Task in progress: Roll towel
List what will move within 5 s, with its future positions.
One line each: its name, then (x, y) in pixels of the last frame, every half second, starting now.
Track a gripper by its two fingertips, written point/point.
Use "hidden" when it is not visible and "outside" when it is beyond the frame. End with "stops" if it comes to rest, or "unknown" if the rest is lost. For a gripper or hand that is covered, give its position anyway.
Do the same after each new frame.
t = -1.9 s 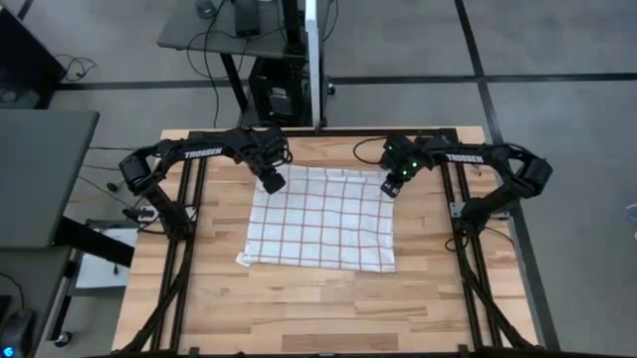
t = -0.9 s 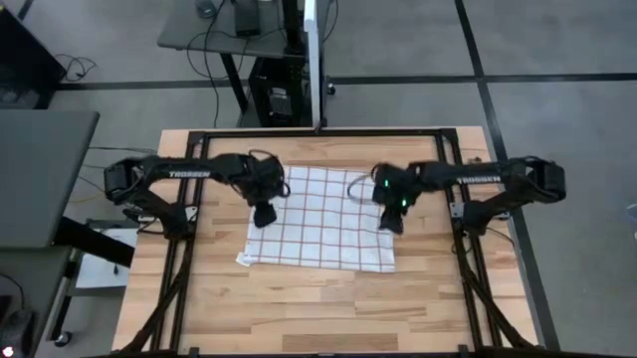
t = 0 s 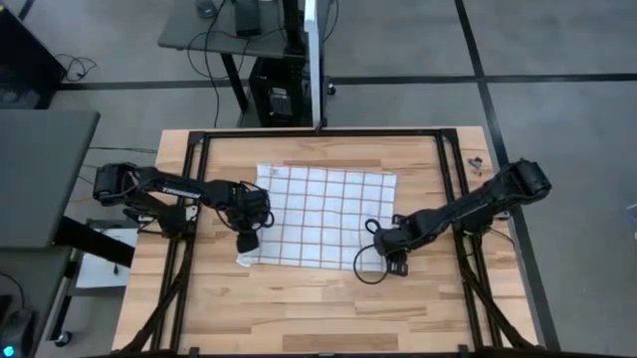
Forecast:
robot's left gripper: (248, 239)/(249, 244) (257, 234)/(259, 239) (295, 238)/(296, 243) (336, 265)/(338, 270) (377, 269)/(380, 274) (375, 281)/(378, 286) (373, 267)/(376, 273) (308, 237)/(310, 244) (277, 239)/(277, 246) (287, 258)/(289, 267) (289, 254)/(293, 263)
robot's right gripper: (392, 257)/(392, 248) (393, 266)/(393, 258) (391, 232)/(393, 224) (385, 222)/(386, 214) (383, 220)/(384, 213) (388, 213)/(389, 206) (384, 216)/(385, 209) (381, 243)/(381, 235) (376, 266)/(376, 257) (368, 227)/(375, 218) (374, 228)/(380, 219)

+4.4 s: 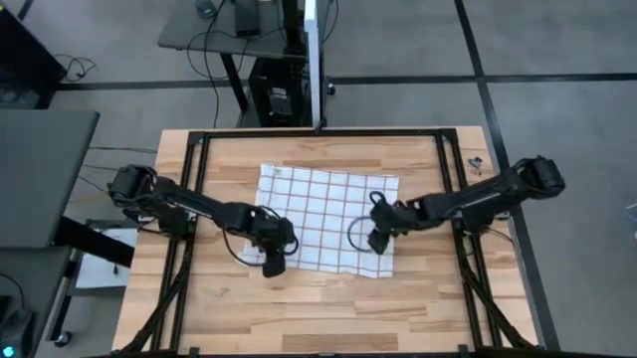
robot's left gripper: (285, 252)/(286, 262) (290, 258)/(294, 267) (272, 242)/(274, 252) (291, 244)/(296, 252) (294, 243)/(300, 250) (280, 218)/(283, 227) (284, 236)/(289, 246) (280, 241)/(285, 250) (288, 228)/(290, 238) (287, 245)/(286, 258) (276, 267)/(272, 284)
robot's right gripper: (368, 235)/(375, 226) (373, 221)/(379, 212) (374, 267)/(377, 256) (373, 235)/(377, 224) (382, 248)/(386, 238) (367, 278)/(368, 266) (366, 246)/(369, 235) (369, 257)/(372, 246) (367, 277)/(367, 264) (351, 263)/(351, 248) (354, 294)/(354, 273)

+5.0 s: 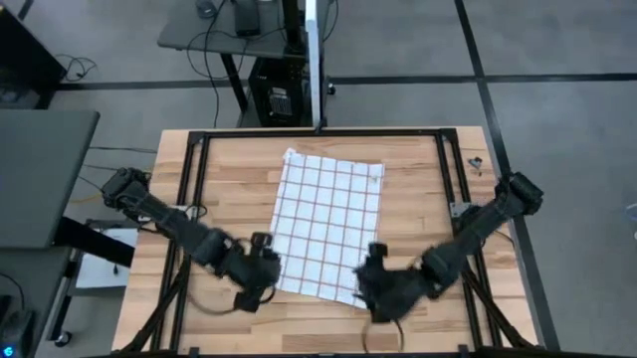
white checkered towel: (325, 228) (325, 228) (325, 228) (325, 228) (325, 228) (325, 228) (325, 228) (325, 228) (324, 232) (322, 248) (321, 259)
robot's left gripper: (276, 267)/(272, 284) (265, 295)/(263, 310) (280, 286)/(279, 301) (280, 286)/(279, 300) (281, 290)/(280, 305) (279, 281)/(278, 295) (284, 272)/(284, 285) (284, 274)/(283, 284) (280, 284)/(280, 285) (270, 319)/(270, 320) (270, 325)/(270, 325)
robot's right gripper: (354, 294)/(354, 273) (357, 324)/(357, 305) (348, 311)/(350, 294) (350, 295)/(353, 281) (352, 297)/(354, 284) (351, 298)/(353, 285) (351, 298)/(353, 285) (352, 298)/(354, 286) (356, 296)/(356, 295) (358, 331)/(358, 331) (360, 341)/(360, 341)

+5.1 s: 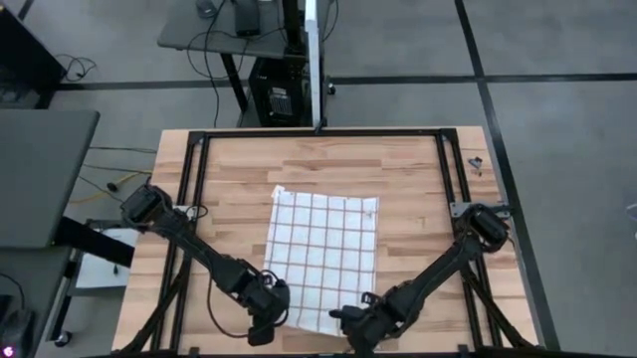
white checkered towel: (320, 262) (320, 257) (320, 252) (320, 249) (320, 247) stops
robot's left gripper: (270, 325)/(270, 325) (271, 314)/(271, 314) (275, 292)/(275, 292) (276, 290)/(276, 290) (277, 280)/(277, 285) (279, 270)/(279, 276) (275, 284)/(275, 290) (268, 289)/(268, 293) (267, 282)/(267, 286) (281, 275)/(280, 279) (276, 264)/(274, 277)
robot's right gripper: (360, 341)/(360, 341) (360, 324)/(360, 324) (359, 302)/(359, 302) (358, 294)/(358, 294) (360, 289)/(364, 281) (360, 291)/(363, 280) (344, 310)/(344, 310) (349, 313)/(349, 313) (357, 314)/(357, 314) (347, 307)/(347, 307) (332, 310)/(327, 297)

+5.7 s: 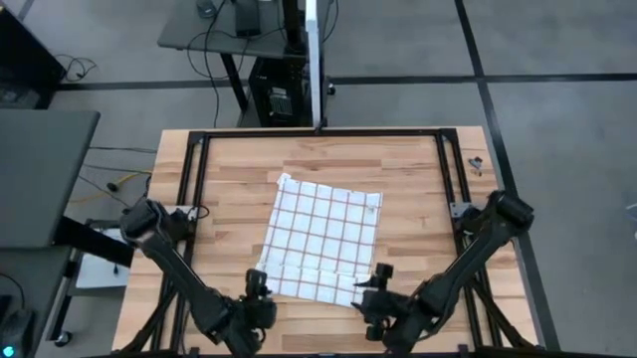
white checkered towel: (320, 243) (320, 243) (320, 243) (320, 243) (320, 243) (319, 245) (317, 248) (316, 252) (315, 257) (314, 262) (313, 263)
robot's left gripper: (272, 292)/(270, 305) (275, 290)/(274, 302) (277, 279)/(277, 290) (279, 276)/(279, 287) (279, 276)/(279, 287) (281, 274)/(281, 285) (284, 273)/(284, 279) (272, 307)/(272, 307) (266, 314)/(266, 314) (271, 287)/(271, 287) (272, 281)/(272, 281)
robot's right gripper: (351, 301)/(354, 285) (342, 310)/(346, 294) (342, 309)/(346, 294) (344, 306)/(346, 291) (346, 308)/(347, 293) (349, 297)/(351, 283) (351, 295)/(352, 289) (354, 321)/(354, 321) (354, 339)/(354, 339) (354, 306)/(354, 306) (351, 291)/(351, 291)

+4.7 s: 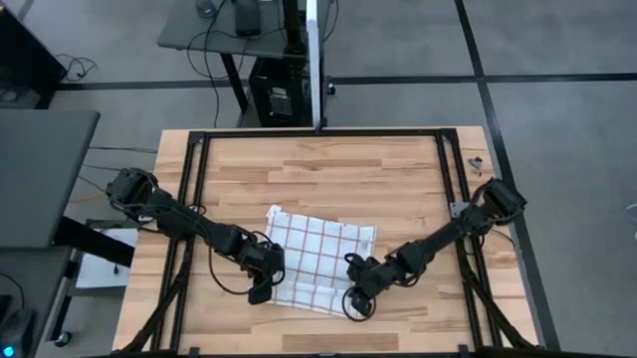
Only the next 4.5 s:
robot's left gripper: (271, 285)/(271, 285) (274, 278)/(274, 278) (271, 261)/(272, 269) (271, 268)/(270, 274) (266, 272)/(266, 277) (267, 269)/(267, 274) (288, 251)/(288, 257) (317, 253)/(317, 258) (318, 242)/(319, 247) (317, 231)/(318, 235)
robot's right gripper: (352, 298)/(352, 298) (352, 290)/(352, 290) (353, 278)/(356, 272) (341, 293)/(341, 291) (345, 306)/(345, 306) (355, 314)/(355, 314) (351, 276)/(351, 276) (340, 279)/(340, 279) (348, 275)/(348, 275) (346, 281)/(346, 281)

